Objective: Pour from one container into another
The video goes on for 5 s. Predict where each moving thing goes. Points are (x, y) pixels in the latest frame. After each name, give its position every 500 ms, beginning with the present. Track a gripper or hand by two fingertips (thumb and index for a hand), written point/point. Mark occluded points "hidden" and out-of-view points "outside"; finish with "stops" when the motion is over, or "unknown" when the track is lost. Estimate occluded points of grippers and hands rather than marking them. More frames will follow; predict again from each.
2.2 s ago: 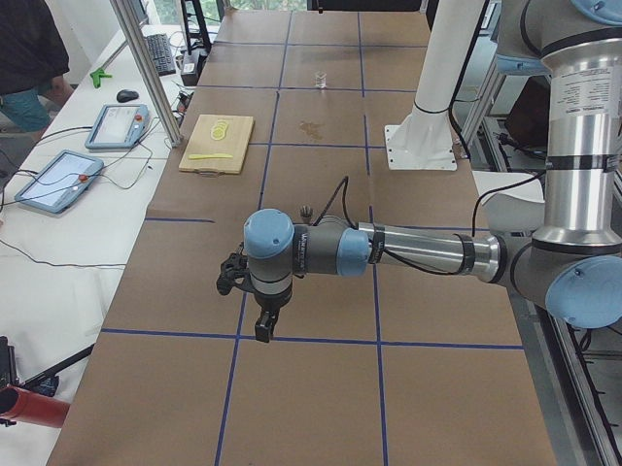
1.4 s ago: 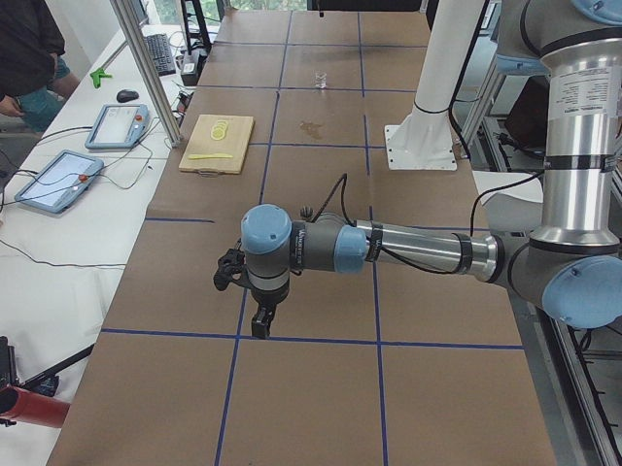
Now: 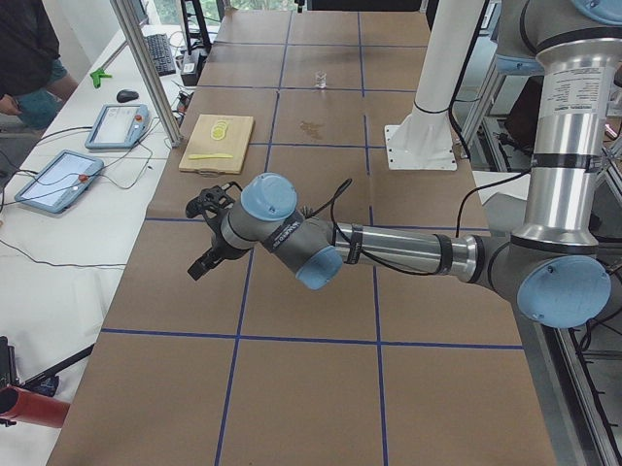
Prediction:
hand on the left: (18, 109)/(17, 115) (35, 97)/(34, 102) (52, 85)/(50, 90) (64, 80)/(63, 84) (71, 80)/(72, 84) (77, 81)/(78, 84) outside outside outside outside outside
robot's left gripper: (198, 273)/(227, 251) (220, 230)/(246, 210) (249, 198)/(268, 176) (268, 188)/(278, 165) (283, 196)/(287, 174) (292, 209)/(294, 187) (299, 219)/(301, 198) (299, 220)/(302, 200) (300, 228)/(303, 207) (301, 233)/(304, 212) (300, 234)/(303, 215)

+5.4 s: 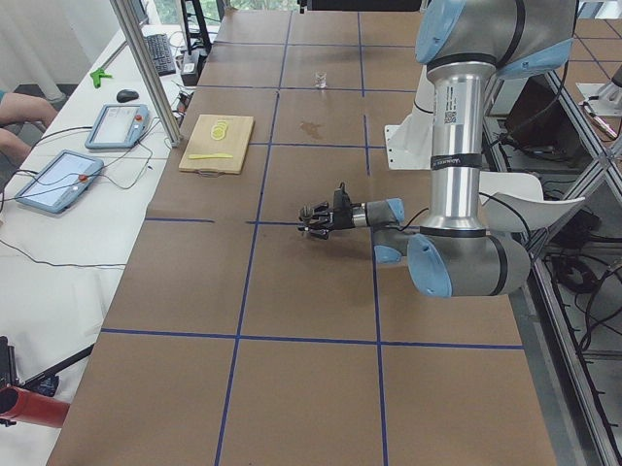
steel jigger: (306, 221) (305, 221) (306, 212) (310, 189) (315, 166) (313, 127) (304, 97) hidden hidden hidden hidden
hand on the left: outside outside (29, 83)/(33, 89) (41, 95)/(44, 101) (53, 106)/(55, 112) (78, 89)/(81, 96) (93, 85)/(97, 91) (98, 84)/(103, 89) stops
hand on the right: outside outside outside outside (71, 80)/(76, 84) (85, 74)/(91, 79) (90, 77)/(96, 82) stops
robot's left gripper: (299, 230)/(300, 218) (298, 228)/(300, 219) (298, 224)/(299, 219) (299, 204)/(300, 199) (308, 169)/(311, 166) (307, 133)/(312, 131) (295, 101)/(300, 101) (294, 88)/(299, 89) (299, 88)/(305, 88) stops
robot's right gripper: (302, 16)/(299, 7) (302, 16)/(299, 7) (302, 16)/(299, 7) (302, 15)/(299, 7) (302, 15)/(299, 6) (300, 14)/(298, 5) (298, 13)/(295, 5) (297, 13)/(295, 5) (294, 14)/(294, 7) (301, 28)/(302, 23) (310, 52)/(314, 46)

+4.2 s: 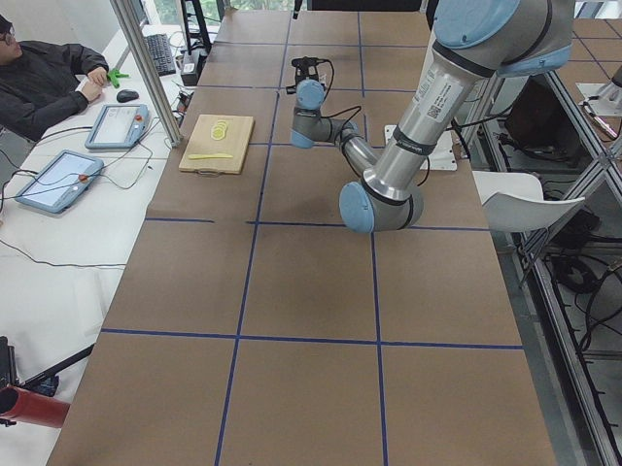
robot's right gripper: (294, 17)/(294, 11) (305, 33)/(307, 28) (312, 59)/(316, 52) (312, 67)/(316, 58) (315, 71)/(318, 61) (314, 78)/(316, 68) (313, 83)/(316, 72) (314, 85)/(317, 74) (315, 85)/(317, 76) stops

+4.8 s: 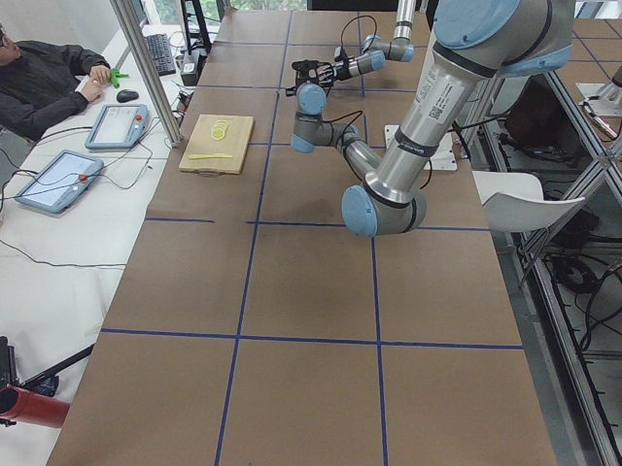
small clear glass cup: (321, 80) (314, 69) (308, 60) (303, 56) (300, 53) (298, 52) (298, 53) stops
robot's right gripper: (313, 85)/(314, 79) (308, 79)/(310, 74) (300, 67)/(301, 59) (294, 66)/(294, 58) (293, 60)/(292, 52) (291, 60)/(289, 51) (290, 60)/(288, 50) (292, 65)/(289, 54) stops

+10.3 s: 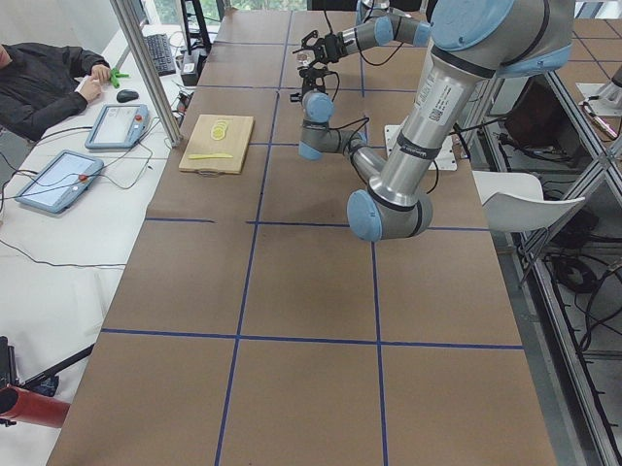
small clear glass cup: (303, 57) (303, 57) (302, 56) (302, 56) (302, 56) (302, 56) (301, 53) (298, 47) (295, 42) (299, 53) (303, 64)
robot's right gripper: (297, 68)/(292, 54) (296, 68)/(292, 54) (295, 66)/(291, 52) (294, 65)/(290, 51) (294, 64)/(290, 51) (293, 63)/(289, 49) (296, 62)/(292, 50) (290, 42)/(288, 31) (287, 47)/(286, 38) (288, 64)/(288, 56) (294, 77)/(294, 70)

